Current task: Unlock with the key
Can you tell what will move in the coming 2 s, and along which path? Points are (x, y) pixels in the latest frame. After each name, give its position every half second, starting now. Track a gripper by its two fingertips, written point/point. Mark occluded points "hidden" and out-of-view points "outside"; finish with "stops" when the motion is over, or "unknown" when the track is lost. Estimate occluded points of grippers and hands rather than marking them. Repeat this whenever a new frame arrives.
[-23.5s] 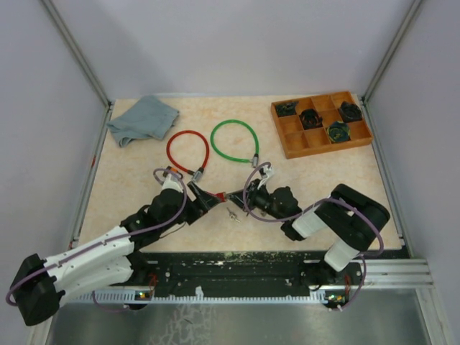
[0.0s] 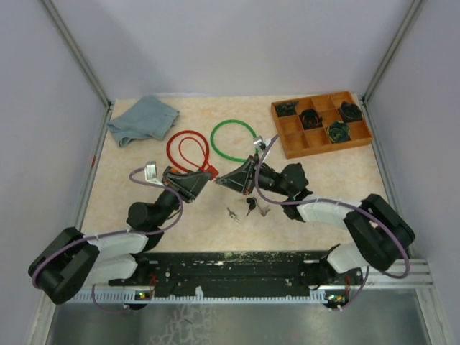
small silver keys: (217, 180) (219, 181) (221, 183) (222, 187) (223, 187)
robot's right gripper: (216, 180)/(216, 180) (219, 180)/(219, 180) (222, 177)/(222, 176) (230, 179)/(235, 171) (221, 187)/(225, 178)

